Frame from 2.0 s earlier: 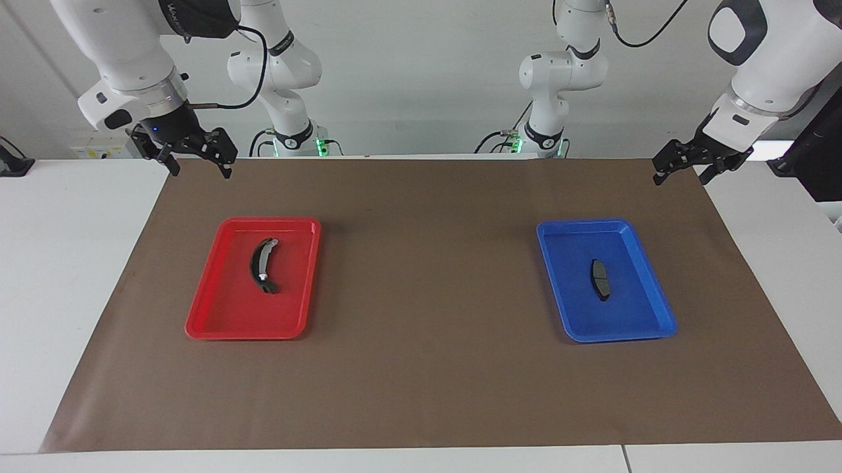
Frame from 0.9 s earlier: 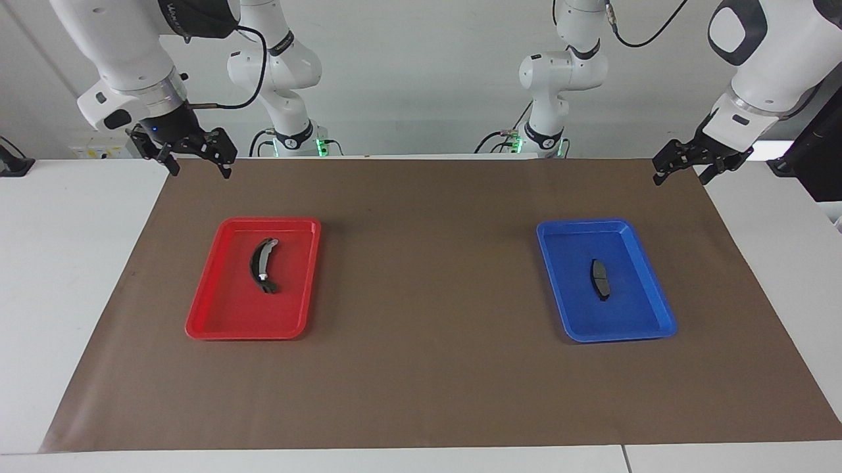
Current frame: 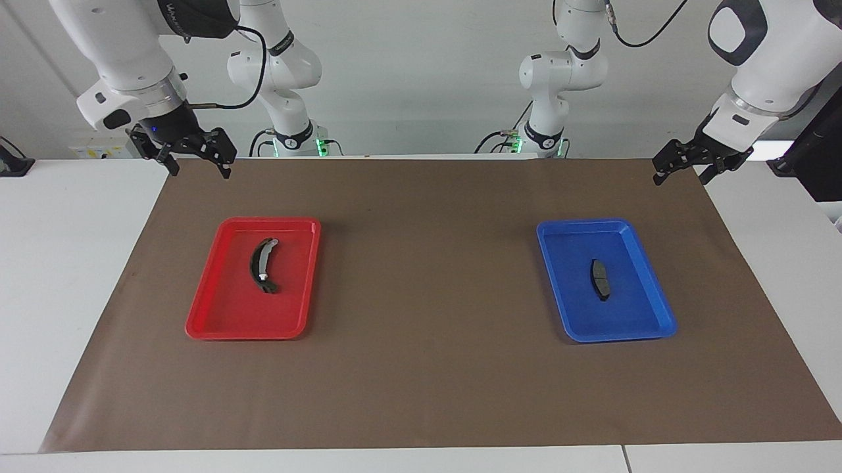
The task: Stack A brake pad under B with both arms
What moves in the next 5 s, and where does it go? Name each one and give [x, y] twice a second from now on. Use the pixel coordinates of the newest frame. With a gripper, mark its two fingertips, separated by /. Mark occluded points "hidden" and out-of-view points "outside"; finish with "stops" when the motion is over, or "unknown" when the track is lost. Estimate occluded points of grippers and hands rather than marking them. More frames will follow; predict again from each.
small flat dark brake pad: [600, 279] [600, 279] [600, 279] [600, 279] [600, 279] [600, 279] [596, 271] [534, 268] [469, 271] [451, 276] [451, 276]
robot's left gripper: [662, 180]/[705, 178] [662, 180]/[705, 178] [647, 201]/[690, 201] [604, 247]/[641, 248] [585, 268]/[620, 269] [587, 280]/[613, 281] [594, 268]/[610, 269] [526, 263]/[542, 264] [455, 272]/[470, 273] [437, 277]/[463, 279] [504, 266]/[542, 263]
robot's right gripper: [177, 172]/[225, 175] [177, 172]/[225, 175] [176, 174]/[225, 174] [194, 203]/[239, 202] [225, 247]/[264, 242] [235, 263]/[273, 254] [240, 271]/[276, 262] [244, 271]/[274, 265] [246, 272]/[274, 265] [251, 272]/[268, 269] [254, 255]/[271, 253]

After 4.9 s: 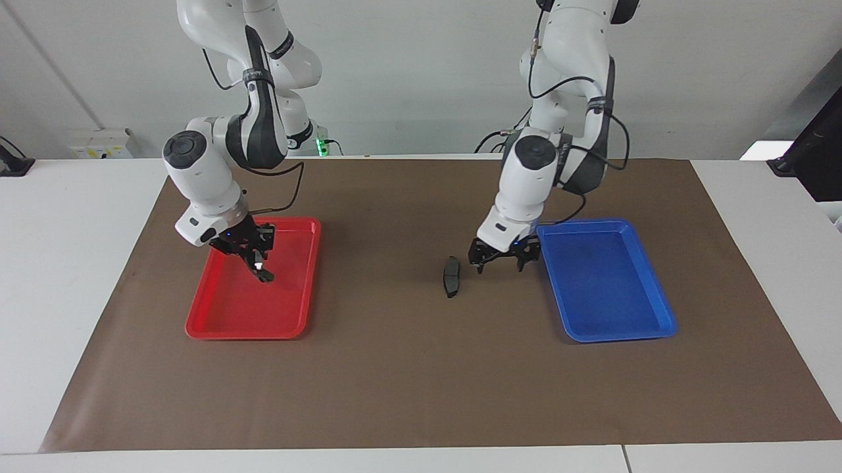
curved dark brake shoe: [255, 256] [325, 245] [389, 249] [430, 257] [443, 265] stops
robot's left gripper: [481, 271]/[517, 269] [572, 242]/[612, 240] [618, 204]/[661, 205] [638, 190]/[682, 191] [642, 191]/[686, 192] [649, 189]/[693, 191] stops
robot's right gripper: [247, 260]/[264, 258] [315, 245]/[332, 243] [379, 244]/[396, 244] [422, 261]/[439, 261] [428, 267]/[444, 268] [429, 272]/[444, 272] [430, 272]/[445, 272] [435, 269]/[451, 269] [434, 270]/[450, 270] [433, 271]/[449, 271] [430, 270]/[456, 269]

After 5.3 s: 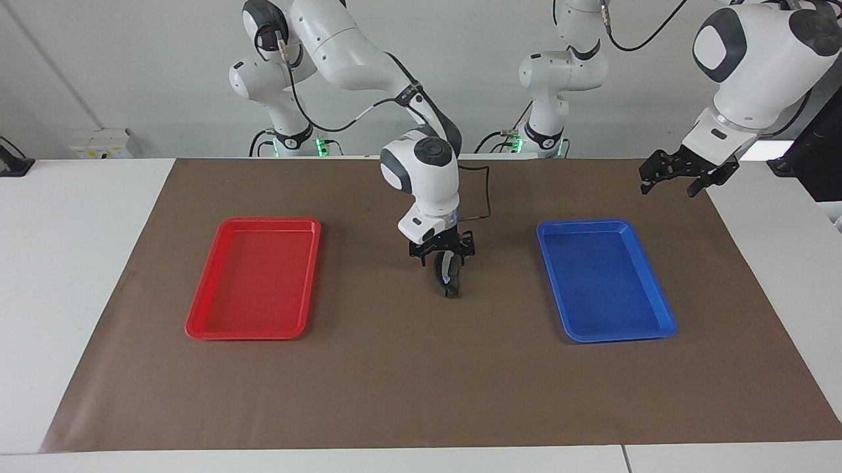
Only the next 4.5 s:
robot's right gripper: [425, 265]/[461, 264] [355, 260]/[395, 266] [255, 248]/[298, 257] [189, 208]/[235, 214] [171, 172]/[218, 178] [177, 168]/[225, 173] [171, 160]/[219, 165] stops

